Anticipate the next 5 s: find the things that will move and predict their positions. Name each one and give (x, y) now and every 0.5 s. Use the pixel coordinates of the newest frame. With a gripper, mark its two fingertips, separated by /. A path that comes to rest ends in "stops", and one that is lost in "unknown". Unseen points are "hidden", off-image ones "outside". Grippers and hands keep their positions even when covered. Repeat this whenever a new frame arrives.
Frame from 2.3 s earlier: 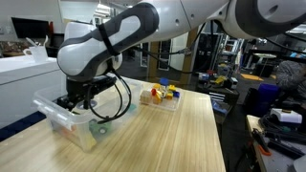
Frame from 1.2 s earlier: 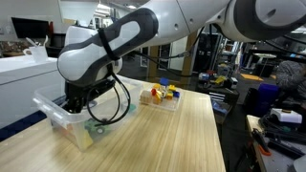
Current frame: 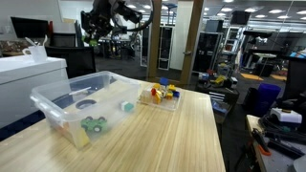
lime green block: (90, 41) (148, 70) (151, 88) stops
gripper: (91, 46)/(84, 44) (150, 70)/(145, 70) (154, 90)/(147, 90) (155, 91)/(140, 89) (143, 67)/(129, 62) (110, 57)/(88, 51) (125, 80)/(108, 83) (130, 86)/(116, 92) (121, 92)/(108, 101) (130, 99)/(117, 109) (126, 98)/(112, 108)

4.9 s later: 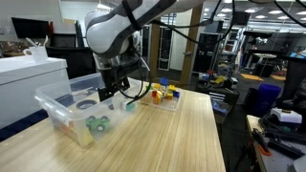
green and white block: (128, 106) (128, 106) (127, 106) (124, 107) (125, 108) (125, 109) (123, 109) (114, 104) (126, 87) (156, 87) (155, 93)
gripper: (126, 98)/(113, 108) (125, 102)/(112, 112) (123, 102)/(110, 112) (117, 108)/(103, 118) (116, 99)/(101, 109) (126, 101)/(113, 110) (128, 107)/(118, 115) (118, 107)/(112, 111) (115, 75)/(109, 78) (159, 86)/(154, 87) (160, 89)/(146, 90)

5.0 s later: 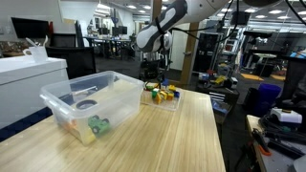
orange block: (71, 125) (71, 125) (71, 125) (71, 125) (71, 125) (71, 125) (67, 126) (64, 127) stops
green toy car: (99, 125) (99, 125) (99, 125) (99, 125) (99, 125) (99, 125) (96, 126) (93, 128) stops
yellow block: (88, 135) (88, 135) (88, 135) (88, 135) (88, 135) (88, 135) (85, 137) (82, 138) stops
gripper: (160, 89)/(146, 90) (153, 68)/(137, 70) (127, 67)/(107, 71) (120, 84)/(104, 94) (118, 89)/(107, 101) (103, 97)/(90, 110) (94, 104)/(81, 118) (86, 110)/(73, 123) (81, 111)/(69, 124) (69, 113)/(63, 118) (70, 112)/(61, 119)

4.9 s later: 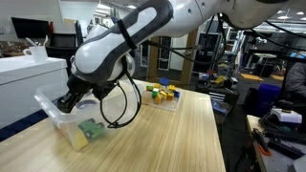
orange block: (62, 128) (67, 130) (64, 129) (64, 129) (80, 110) (113, 82) (148, 66) (154, 90) (155, 95) stops
yellow block: (80, 140) (86, 143) (83, 142) stops
gripper: (67, 112)/(62, 116) (81, 119)/(68, 130) (76, 124)/(71, 127) (77, 115)/(64, 124) (76, 117)/(69, 122) (113, 68)/(107, 71) (149, 62)/(143, 63) (154, 74)/(144, 77) (145, 65)/(132, 67) (120, 71)/(106, 77) (93, 94)/(79, 106)

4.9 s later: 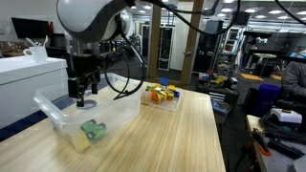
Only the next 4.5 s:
large clear plastic bin: (88, 108) (87, 109) (79, 112) (79, 112) (79, 112) (76, 113) stops
green toy car: (94, 130) (93, 130) (89, 134) (89, 134) (89, 134) (87, 136) (84, 136) stops
yellow block: (83, 141) (82, 142) (78, 147) (78, 147) (78, 147) (76, 149) (74, 150) stops
gripper: (95, 93)/(82, 105) (81, 96)/(67, 109) (74, 105)/(58, 118) (83, 93)/(66, 104) (83, 95)/(67, 106) (68, 102)/(48, 115) (70, 101)/(50, 113) (97, 97)/(82, 106) (105, 98)/(93, 107) (110, 98)/(101, 109)

